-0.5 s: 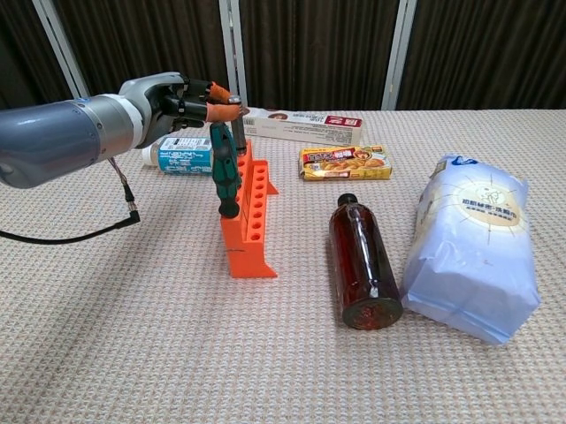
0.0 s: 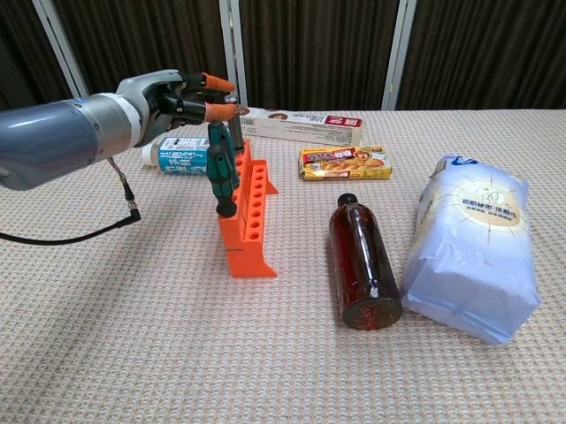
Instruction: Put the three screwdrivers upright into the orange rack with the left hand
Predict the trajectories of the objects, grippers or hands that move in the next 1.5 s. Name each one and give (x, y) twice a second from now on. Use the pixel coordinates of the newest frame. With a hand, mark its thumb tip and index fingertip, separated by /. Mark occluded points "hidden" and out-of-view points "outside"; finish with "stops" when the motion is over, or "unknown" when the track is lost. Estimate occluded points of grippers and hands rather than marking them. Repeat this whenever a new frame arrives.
robot hand: (234, 111)/(234, 87) (235, 103)/(222, 69) (224, 76)/(206, 34) (96, 52)/(79, 6)

